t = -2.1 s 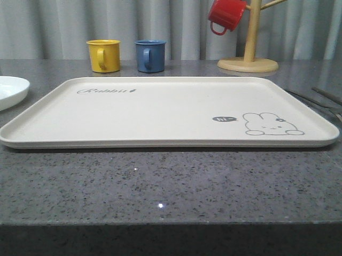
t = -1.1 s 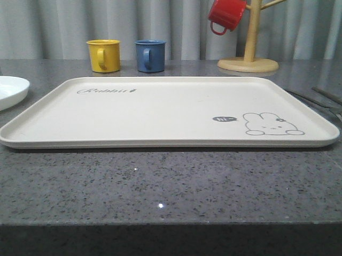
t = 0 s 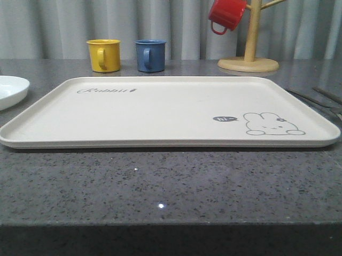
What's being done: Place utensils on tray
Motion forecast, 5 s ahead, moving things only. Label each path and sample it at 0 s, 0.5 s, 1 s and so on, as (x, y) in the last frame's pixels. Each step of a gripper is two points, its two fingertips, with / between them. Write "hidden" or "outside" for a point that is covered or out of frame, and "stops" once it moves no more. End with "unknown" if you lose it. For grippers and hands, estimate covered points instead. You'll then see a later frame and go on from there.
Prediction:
white plate: (11, 92) (11, 92) (11, 92) (11, 92) (11, 92) (11, 92) (11, 92) (9, 92) (7, 71) (26, 26) (72, 68)
robot's left gripper: outside outside outside outside outside outside outside outside outside (40, 20)/(41, 20) (118, 44)/(118, 45)

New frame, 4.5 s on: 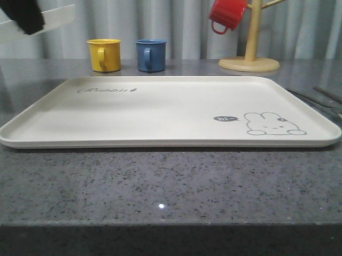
white plate: (26, 26) (71, 67) (107, 101) (107, 105) stops
robot's left gripper: (38, 20)/(39, 20) (117, 43)/(117, 43) (130, 109)/(130, 109) (115, 99)/(126, 113) (35, 27)/(48, 32) outside outside outside outside stops
robot's right gripper: outside outside outside outside outside outside outside outside outside outside (337, 80)/outside

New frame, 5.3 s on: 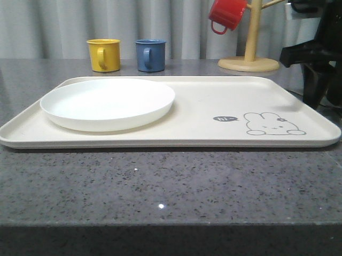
metal fork: (321, 105) (322, 103) (331, 66) (253, 63) (204, 105) (205, 113) stops
pair of metal chopsticks: (331, 97) (331, 97) (331, 97) (331, 97) (331, 97) (331, 97) (331, 97) (331, 97) (333, 96) (311, 78) (269, 80)
robot's right gripper: (316, 100)/outside (322, 103)/(328, 103) (341, 70)/outside (251, 53)/(256, 54) (200, 89)/(205, 90) (191, 96)/(212, 99) (265, 44)/(292, 46) outside outside outside (244, 72)/(253, 73)

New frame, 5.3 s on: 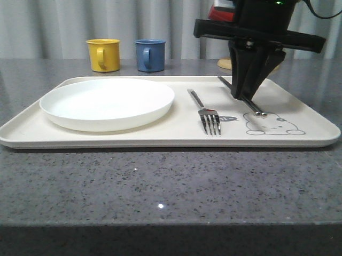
pair of metal chopsticks: (243, 97) (242, 108) (241, 111) stops
metal spoon: hidden hidden hidden hidden hidden hidden hidden (321, 58) (291, 102) (291, 110) (289, 111)
robot's right gripper: (239, 89)/(248, 90) (238, 102)/(250, 104) (262, 67)/(286, 68) outside outside outside outside (326, 47)/(331, 48) (281, 90)/(286, 91) (277, 97)/(287, 98) (282, 58)/(299, 60)

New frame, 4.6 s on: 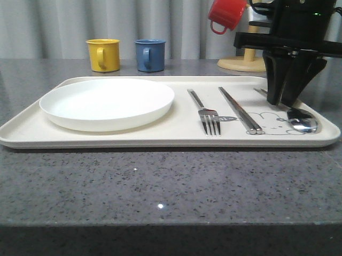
robot's right gripper: (275, 97)/(289, 99) (301, 16)/(319, 18) outside outside outside outside outside outside outside outside outside

